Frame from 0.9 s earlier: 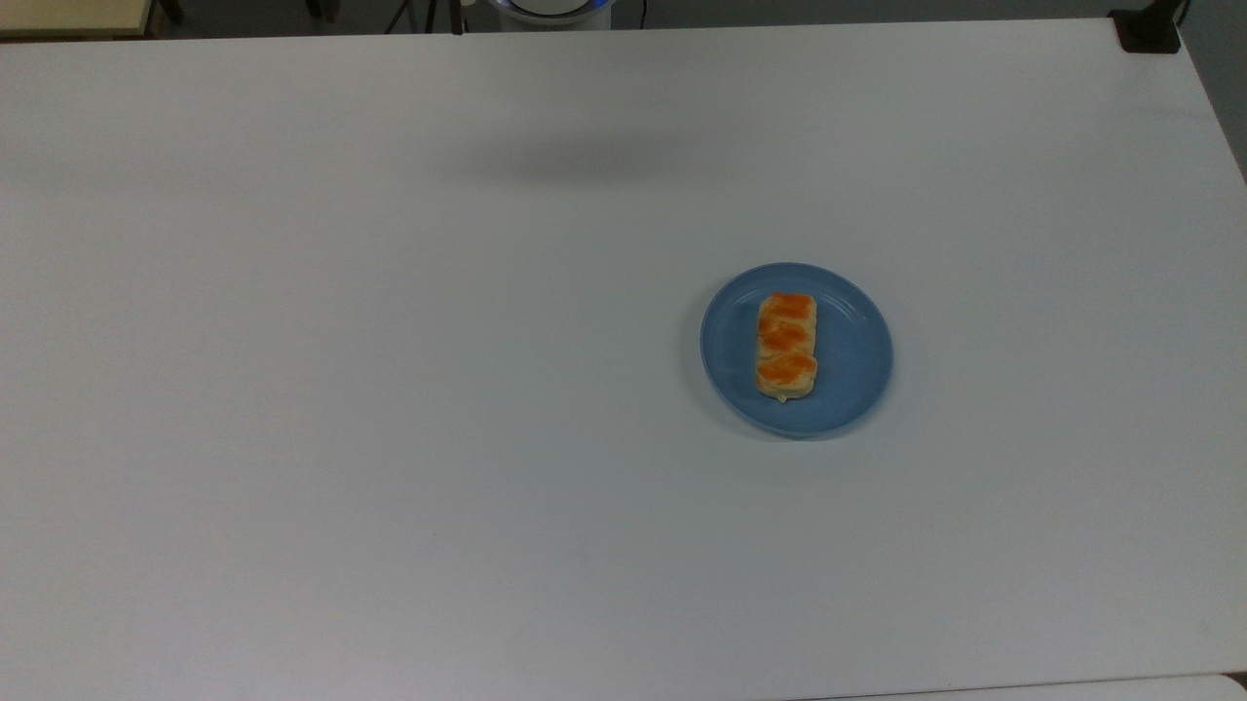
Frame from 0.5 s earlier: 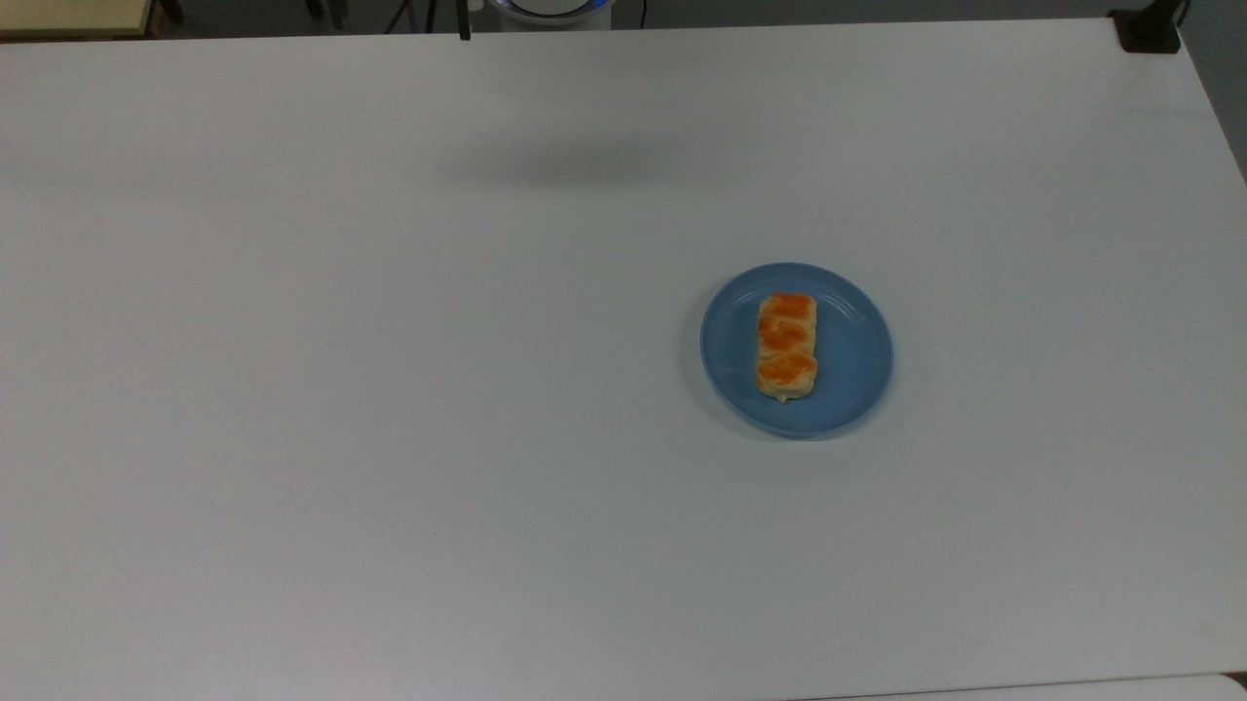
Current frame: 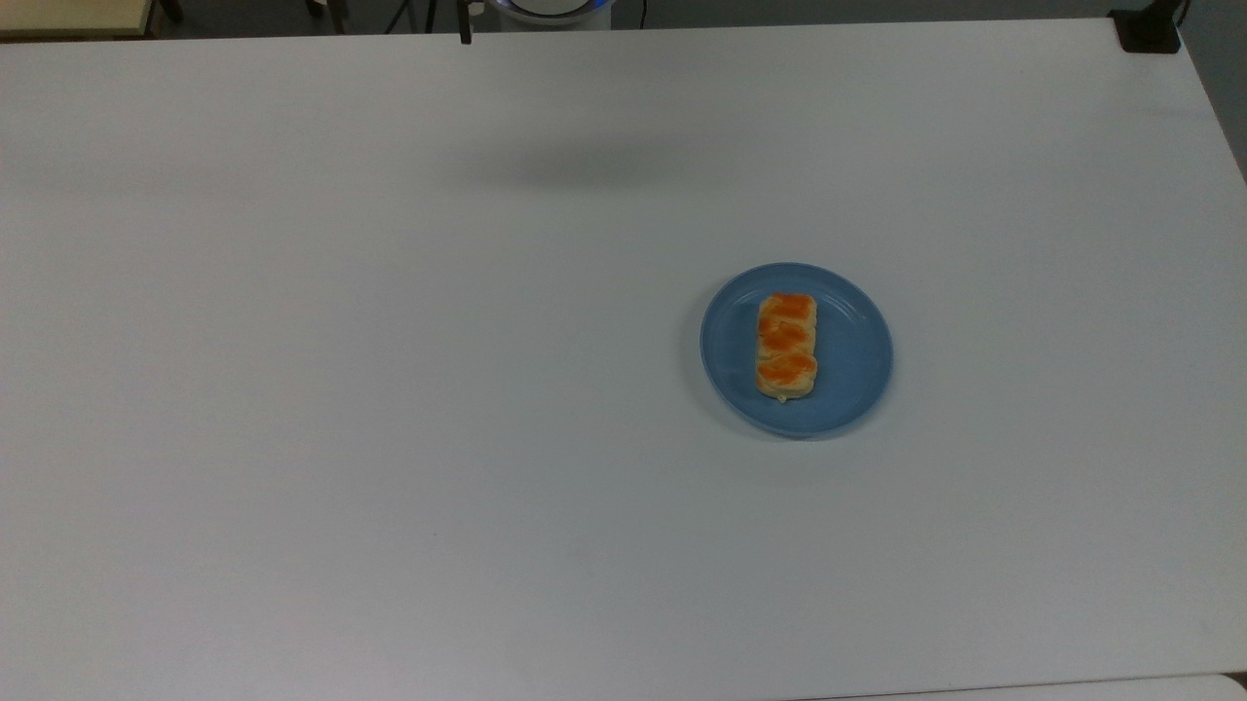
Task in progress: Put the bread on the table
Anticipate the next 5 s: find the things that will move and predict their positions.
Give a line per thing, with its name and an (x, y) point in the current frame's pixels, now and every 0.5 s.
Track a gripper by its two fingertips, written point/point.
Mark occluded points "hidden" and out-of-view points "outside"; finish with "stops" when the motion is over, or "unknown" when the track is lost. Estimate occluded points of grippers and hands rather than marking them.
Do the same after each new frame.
golden bread roll: (787, 347) (787, 347) (787, 347) (787, 347) (787, 347) (787, 347) (787, 347) (787, 347) (787, 347) (791, 350) (761, 359)
gripper: (351, 31)/(464, 40) (355, 36)/(467, 45) (357, 44)/(469, 53) (364, 54)/(474, 62) (452, 67)/(558, 65) (645, 167)/(742, 176) (699, 238)/(789, 248) (752, 288)/(838, 301) (752, 299)/(836, 312) (763, 323)/(828, 335) (771, 336)/(788, 340)

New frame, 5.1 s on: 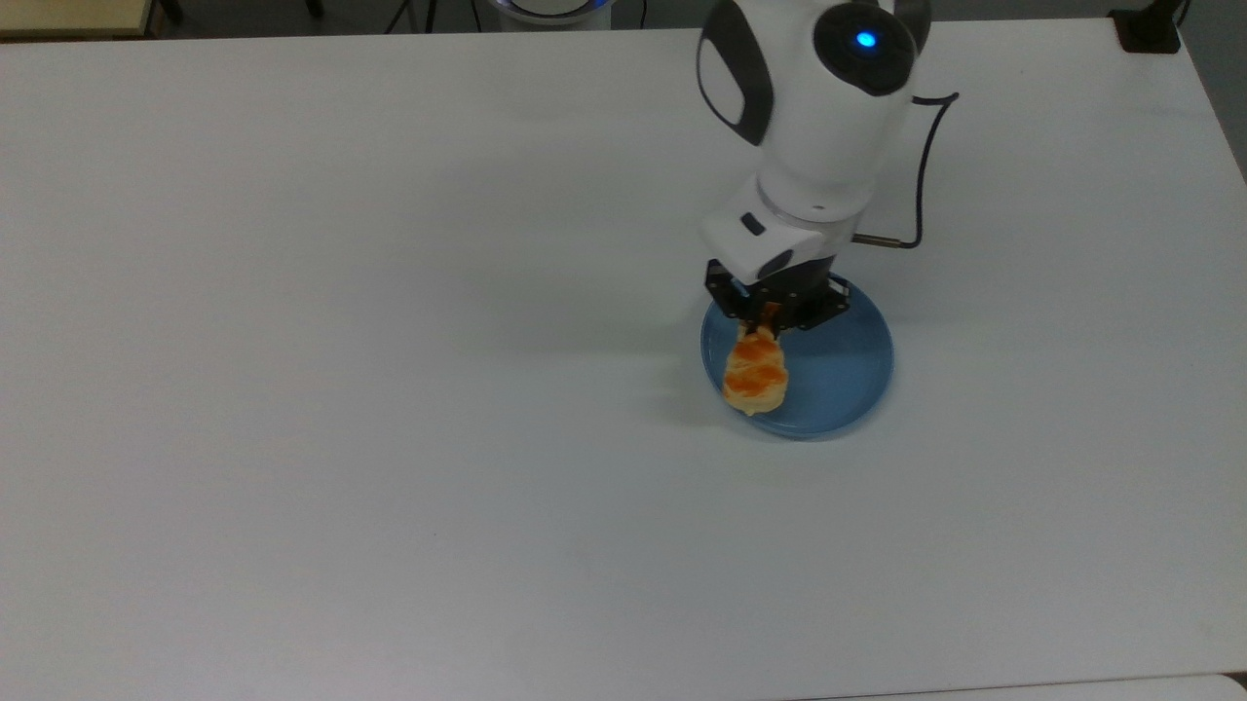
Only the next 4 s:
golden bread roll: (758, 360) (613, 385) (533, 395) (508, 393) stops
gripper: (759, 338)/(777, 341) (598, 366)/(617, 367) (505, 371)/(525, 371) (493, 370)/(518, 368) (456, 366)/(539, 358) (430, 268)/(526, 275) (356, 38)/(466, 53) (341, 10)/(454, 18) (331, 34)/(444, 37)

